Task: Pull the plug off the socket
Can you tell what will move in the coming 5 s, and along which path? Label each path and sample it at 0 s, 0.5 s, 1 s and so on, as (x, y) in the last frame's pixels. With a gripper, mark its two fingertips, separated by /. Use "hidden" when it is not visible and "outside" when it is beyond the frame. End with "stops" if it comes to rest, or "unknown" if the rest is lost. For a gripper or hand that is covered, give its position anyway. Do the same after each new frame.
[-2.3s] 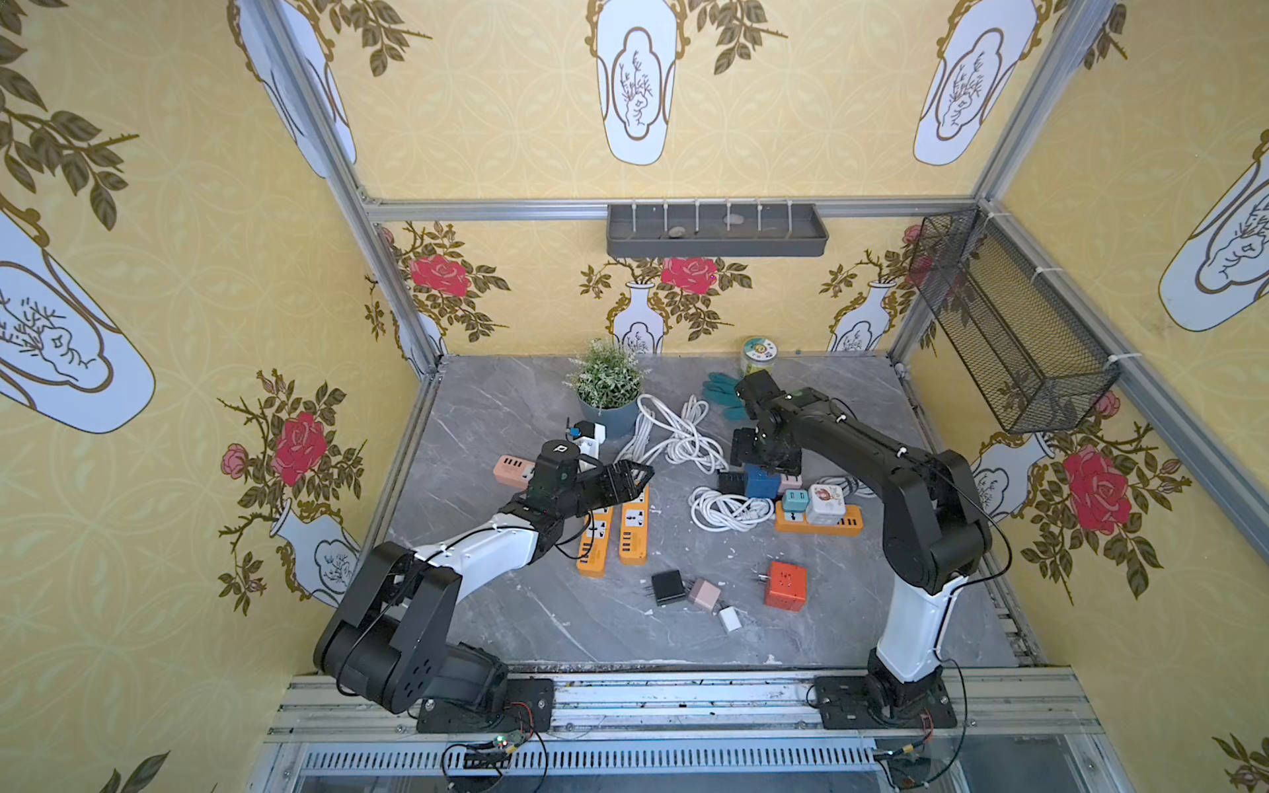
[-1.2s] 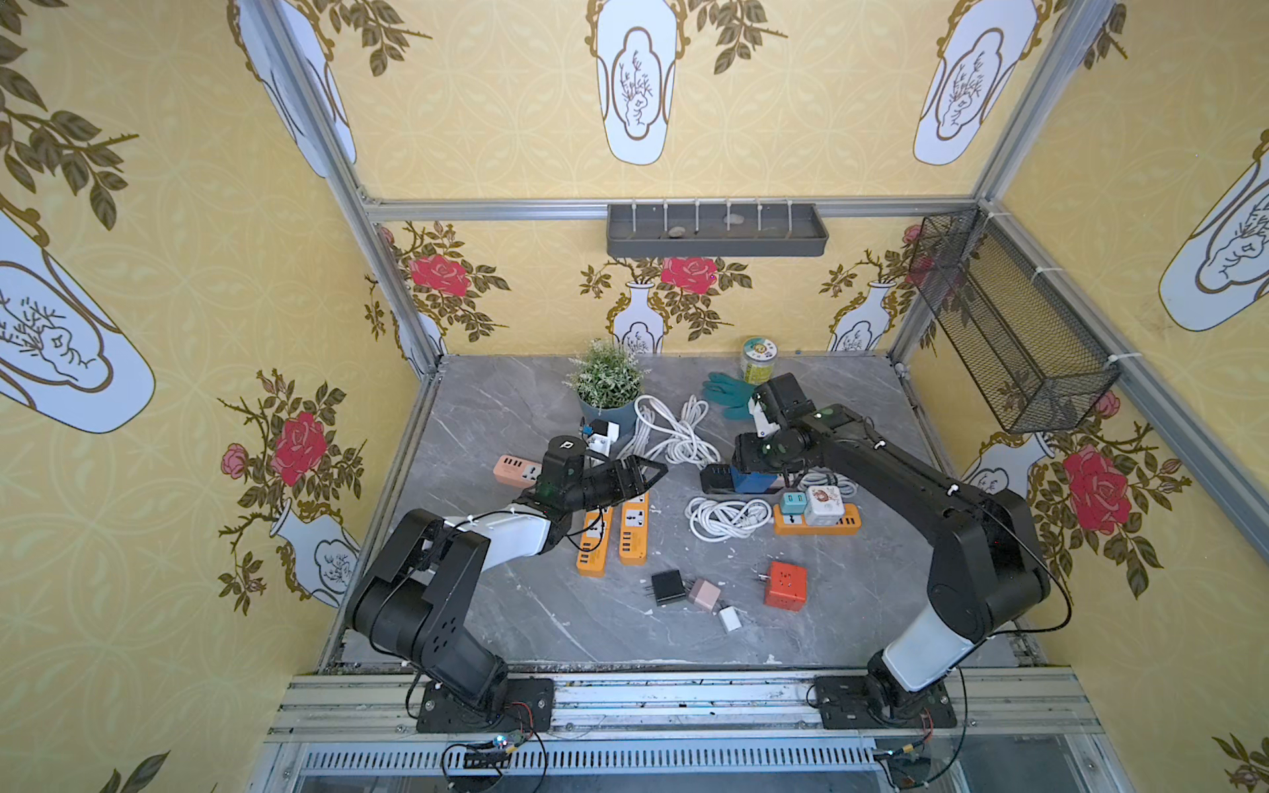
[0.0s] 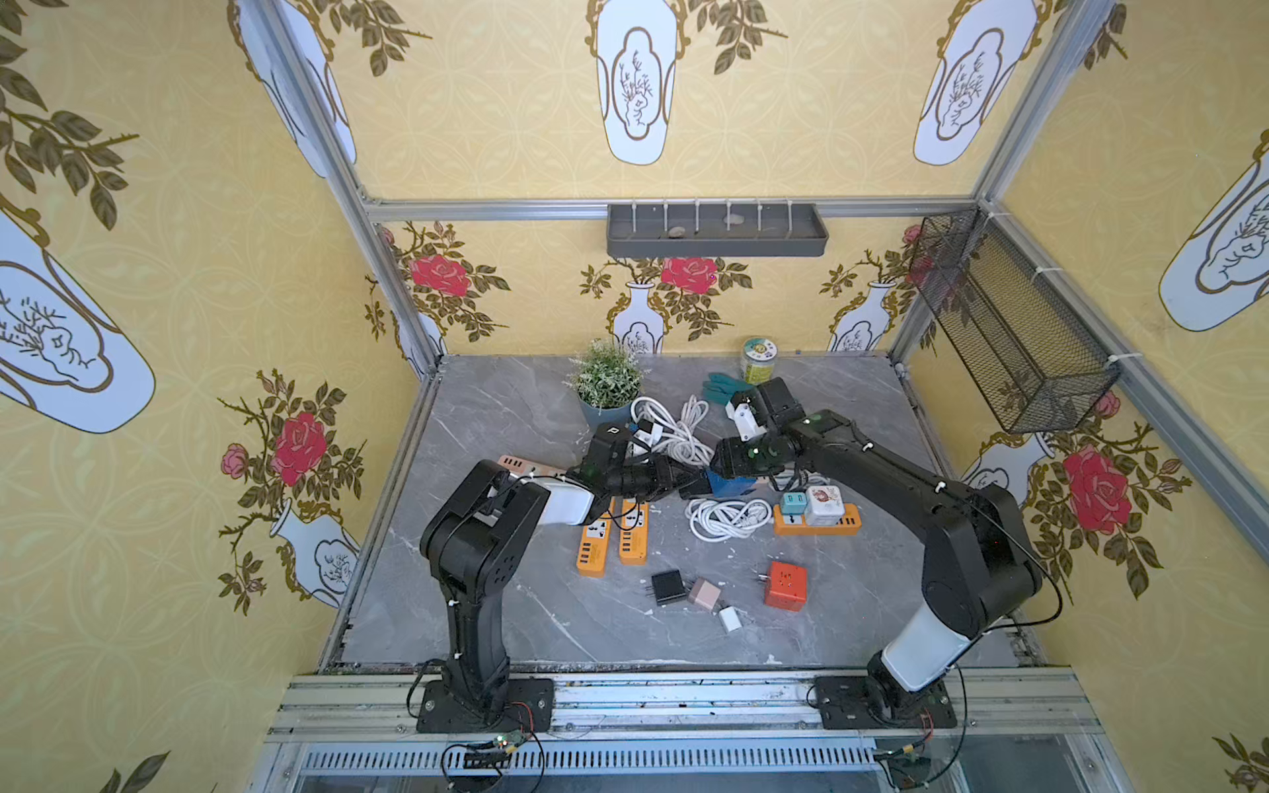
blue cube adapter: (732, 480) (736, 476) (739, 475) (738, 485) (673, 537) (665, 538) (678, 549) stops
black power strip: (720, 484) (722, 480) (719, 480) (708, 478) (699, 469) (694, 466) (696, 467) (703, 470) stops
small pink plug: (763, 482) (767, 478) (765, 480) hidden hidden hidden hidden (738, 470) stops
robot's left gripper: (690, 480)/(697, 475) (689, 477)/(697, 472) (686, 476)/(695, 472) (679, 477)/(688, 472) (673, 464)/(681, 457) (667, 461)/(674, 453) (666, 462)/(673, 455) (674, 469)/(681, 462) stops
robot's right gripper: (712, 466)/(739, 464) (721, 461)/(748, 463) (731, 450)/(759, 456) (737, 468)/(756, 480) (649, 522)/(670, 528) (648, 521)/(671, 527) (683, 492)/(713, 496) (749, 449)/(770, 468) (743, 456)/(771, 461) (731, 461)/(757, 458) (723, 470)/(741, 468)

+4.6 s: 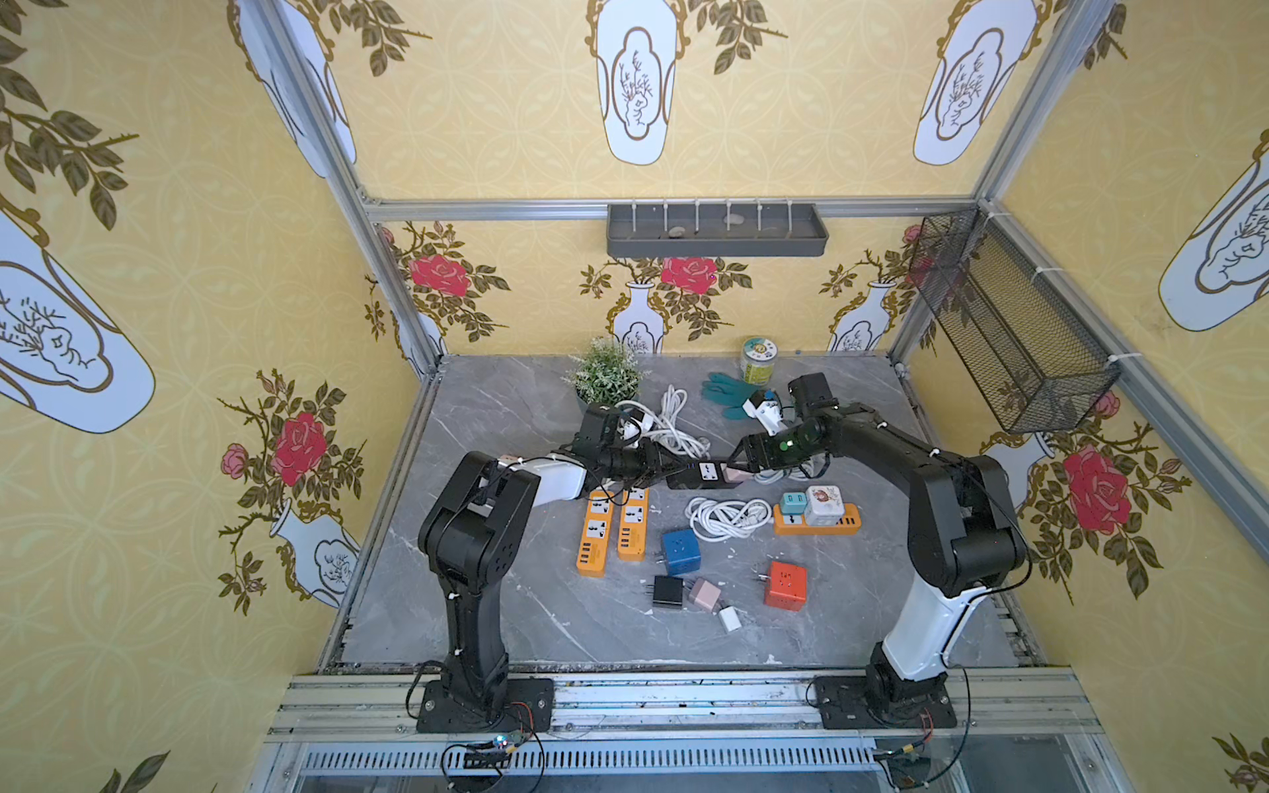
black power strip: (706, 474) (703, 474) (697, 472) (703, 458) (717, 446) (721, 458) (718, 468) (718, 468) (718, 468) hidden hidden
small pink plug: (738, 474) (737, 474) (751, 472) (760, 461) (773, 462) (773, 473) (701, 476) (595, 490) (550, 523) (549, 541) (549, 541)
robot's left gripper: (678, 471)/(685, 464) (677, 472)/(685, 465) (671, 469)/(680, 463) (676, 458)/(685, 452) (700, 438)/(719, 426) (662, 429)/(692, 426) (581, 436)/(629, 438) (462, 434)/(521, 418) (451, 442)/(511, 424) (475, 435)/(532, 423) (572, 432)/(612, 427)
robot's right gripper: (729, 464)/(754, 461) (724, 470)/(740, 468) (736, 464)/(751, 464) (765, 449)/(779, 454) (778, 454)/(784, 463) (773, 457)/(777, 467) (703, 459)/(710, 468) (561, 489)/(573, 488) (527, 512)/(549, 505) (587, 492)/(613, 476) (771, 473)/(821, 481)

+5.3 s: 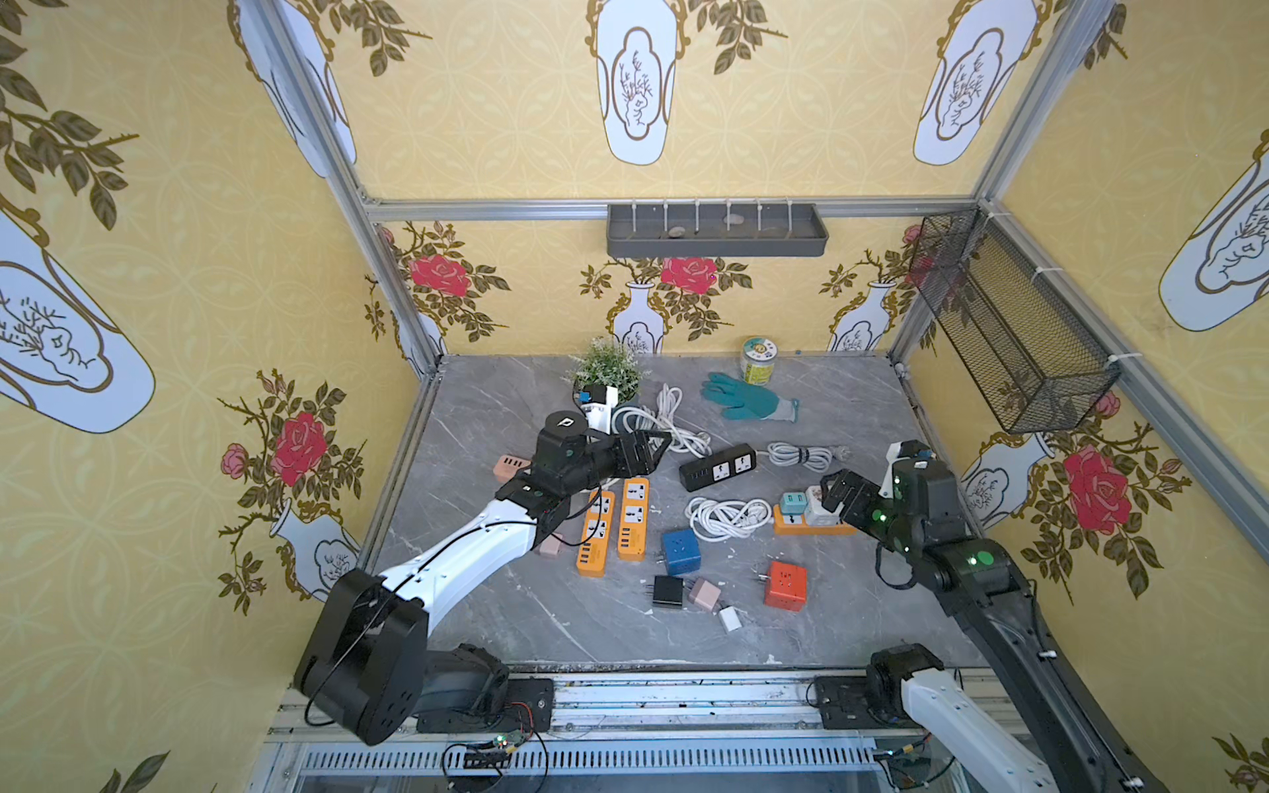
white cube adapter: (825, 502) (825, 502) (824, 505) (805, 501) (785, 500) (780, 500) (773, 502) (771, 502) (775, 508) (812, 497) (862, 503)
small teal plug: (795, 502) (795, 502) (792, 503) (775, 501) (755, 500) (750, 500) (743, 502) (742, 504) stops
orange power strip: (819, 519) (819, 519) (818, 519) (799, 515) (779, 513) (774, 513) (767, 516) stops
coiled white cable: (728, 517) (728, 517) (727, 517) (712, 515) (693, 516) (687, 517) (682, 520) stops
robot's left gripper: (636, 438)/(669, 435) (677, 453)/(703, 447) (675, 454)/(701, 451) (675, 455)/(701, 451) (704, 475)/(727, 486) (728, 471)/(743, 503) (741, 487)/(750, 506) (743, 501)/(748, 512) (742, 506)/(746, 518) (731, 480)/(750, 514) (654, 449)/(681, 455)
robot's right gripper: (822, 481)/(867, 506) (805, 476)/(851, 495) (802, 501)/(850, 508) (788, 499)/(815, 499) (767, 497)/(794, 496) (763, 498)/(790, 496) (758, 498)/(785, 497) (758, 496)/(786, 496) (758, 502)/(788, 503) (808, 489)/(835, 502) (877, 493)/(871, 518)

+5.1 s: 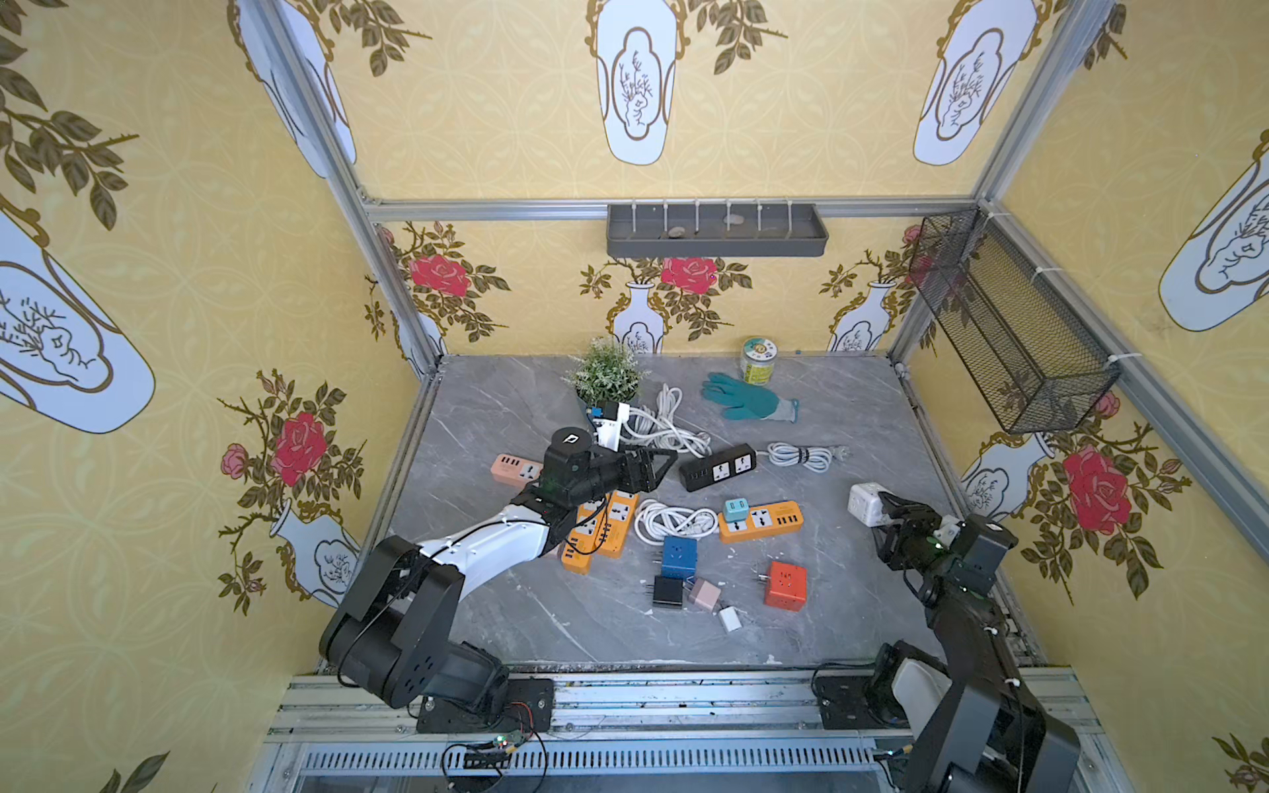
small teal plug: (736, 510) (736, 510) (736, 510) (736, 510) hidden hidden hidden hidden (759, 478) hidden hidden
orange power strip: (759, 521) (759, 521) (759, 521) (759, 521) (759, 521) (759, 521) (786, 511) (795, 508) (773, 490) (765, 484) (761, 482)
coiled white cable: (676, 521) (676, 521) (676, 521) (676, 521) (676, 521) (676, 521) (699, 508) (710, 502) (696, 502) stops
robot's left gripper: (648, 450)/(675, 454) (639, 456)/(666, 453) (639, 455)/(666, 452) (636, 464)/(659, 455) (632, 469)/(654, 456) (621, 466)/(643, 452) (649, 464)/(669, 453) (702, 473)/(722, 469) (714, 476)/(735, 475) (720, 478)/(737, 479) (723, 482)/(733, 481)
robot's right gripper: (881, 494)/(874, 519) (883, 485)/(875, 512) (896, 470)/(903, 516) (771, 470)/(788, 500) (709, 500)/(756, 507) (721, 509)/(746, 509) (748, 495)/(769, 498) (769, 487)/(788, 493) (751, 477)/(768, 476) (739, 468)/(756, 467) (731, 465)/(749, 464)

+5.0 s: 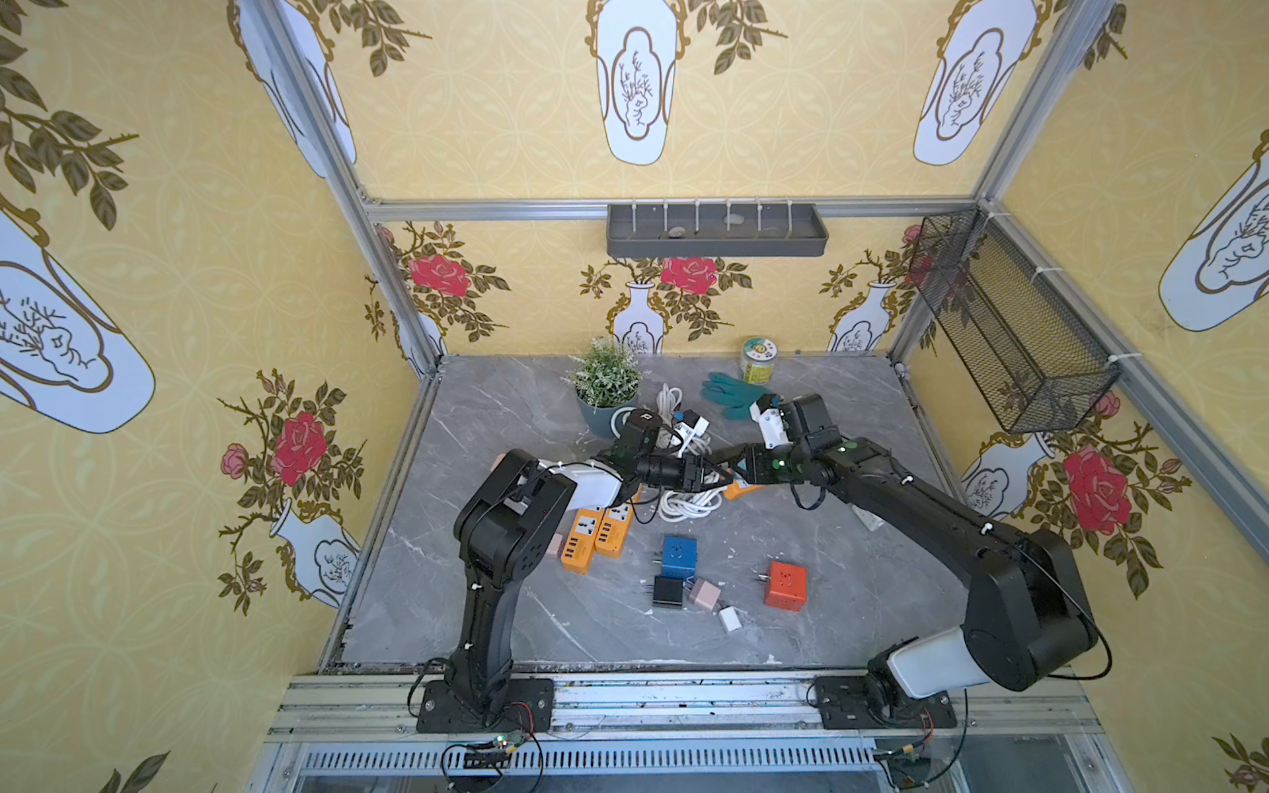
small teal plug: hidden hidden hidden hidden (805, 480) (764, 444) (732, 421) (726, 415) stops
orange power strip: (761, 482) (759, 482) (757, 490) (754, 506) stops
robot's left gripper: (723, 482)/(733, 481) (716, 486)/(724, 482) (712, 495)/(723, 490) (707, 499)/(720, 496) (686, 470)/(710, 475) (596, 428)/(642, 435) (535, 447)/(584, 442) (524, 445)/(575, 439) (519, 450)/(570, 443) (520, 454)/(570, 448) (482, 469)/(535, 459)
robot's right gripper: (731, 465)/(749, 464) (726, 469)/(746, 464) (723, 476)/(743, 471) (722, 484)/(743, 482) (794, 469)/(806, 481) (774, 438)/(774, 453) (727, 404)/(733, 420) (714, 393)/(732, 417) (783, 408)/(824, 420) (924, 485)/(966, 523) (850, 491)/(896, 507)

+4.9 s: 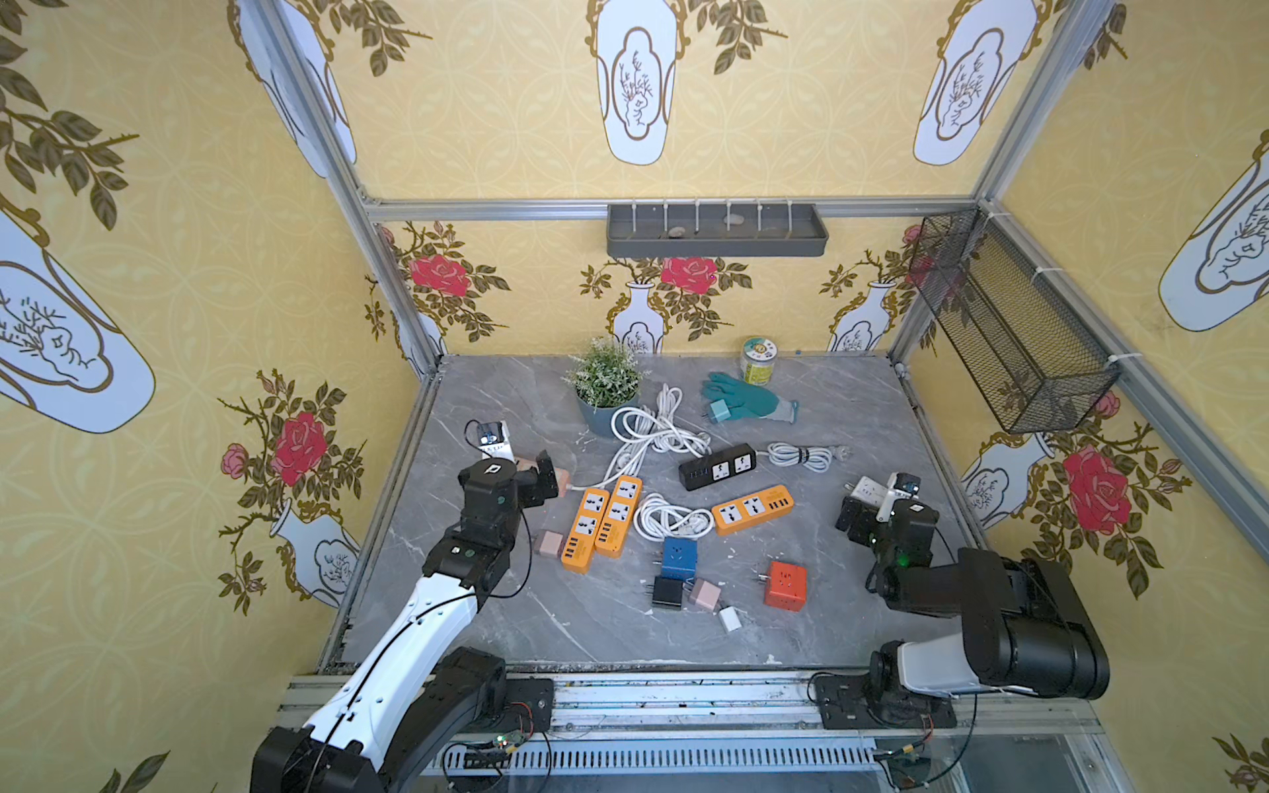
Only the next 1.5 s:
robot's left gripper: (491, 462)/(544, 452) (467, 490)/(517, 485) (470, 480)/(520, 477) (469, 478)/(520, 476)

